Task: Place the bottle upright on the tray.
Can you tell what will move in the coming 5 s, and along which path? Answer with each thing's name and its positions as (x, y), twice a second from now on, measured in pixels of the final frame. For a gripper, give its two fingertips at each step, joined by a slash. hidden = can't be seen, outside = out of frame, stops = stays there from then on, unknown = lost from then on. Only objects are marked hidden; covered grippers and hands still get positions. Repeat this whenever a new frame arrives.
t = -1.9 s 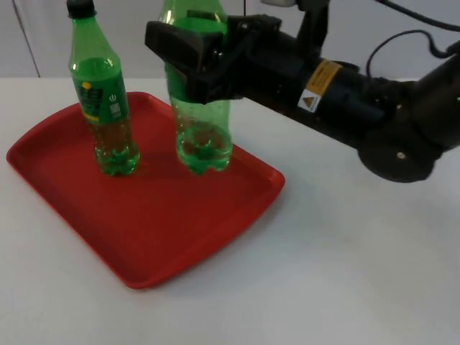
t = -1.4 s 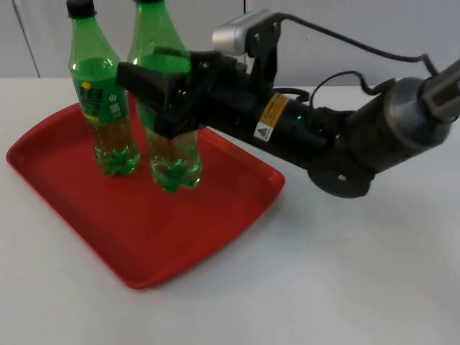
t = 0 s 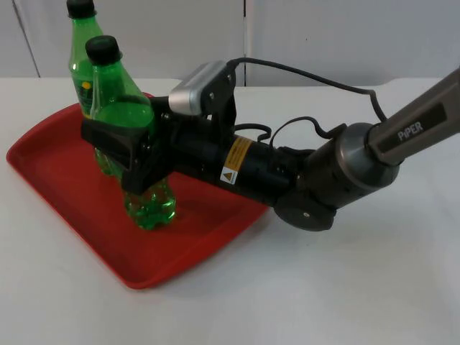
robot's right gripper: (90, 124)/(116, 105) (88, 124)/(117, 104) (79, 139)/(122, 99) (131, 161)/(167, 122) (154, 189)/(188, 143) (217, 192)/(254, 146) (288, 139)/(344, 110) (307, 154)/(372, 128) (307, 195)/(375, 170) (303, 193)/(370, 164) (381, 92)/(449, 57)

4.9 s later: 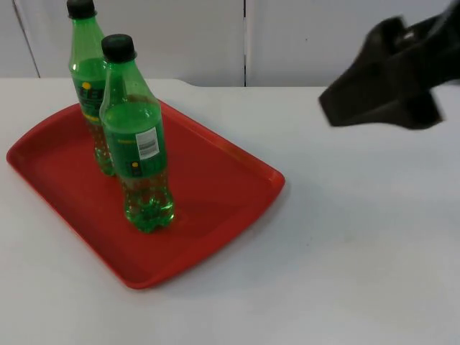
robot's right gripper: (356, 96)/(426, 65) outside outside stops

